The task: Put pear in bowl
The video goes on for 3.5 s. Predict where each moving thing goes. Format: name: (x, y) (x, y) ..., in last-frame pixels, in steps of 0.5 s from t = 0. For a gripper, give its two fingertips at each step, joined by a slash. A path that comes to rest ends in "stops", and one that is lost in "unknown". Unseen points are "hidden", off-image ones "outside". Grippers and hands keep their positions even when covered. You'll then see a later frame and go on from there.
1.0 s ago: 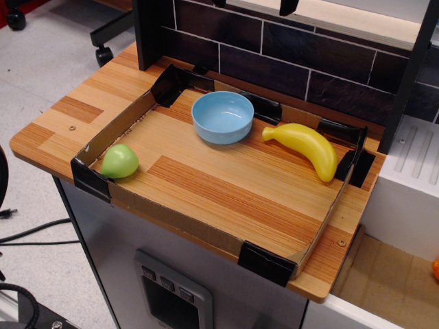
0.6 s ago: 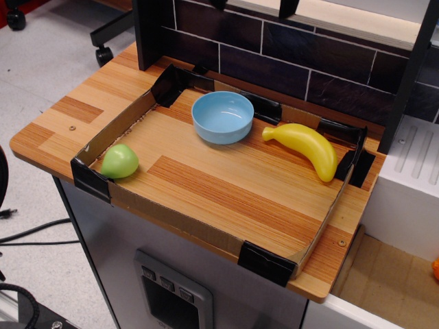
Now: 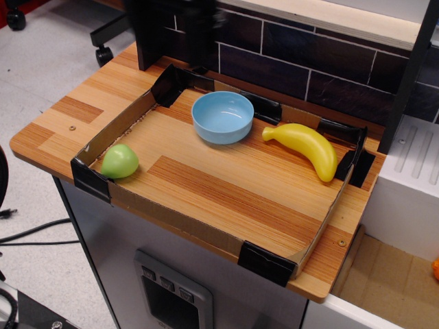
green toy pear: (120, 162) (120, 162) (120, 162) (128, 150) (172, 93) (224, 83) (231, 117) (219, 109)
black robot gripper: (147, 51)/(197, 66) (119, 102)/(151, 127) (110, 134)/(135, 162) (120, 142)/(141, 163) (161, 84)/(193, 99) (208, 77)/(243, 85) (209, 93)/(248, 106) (198, 59)/(241, 71)

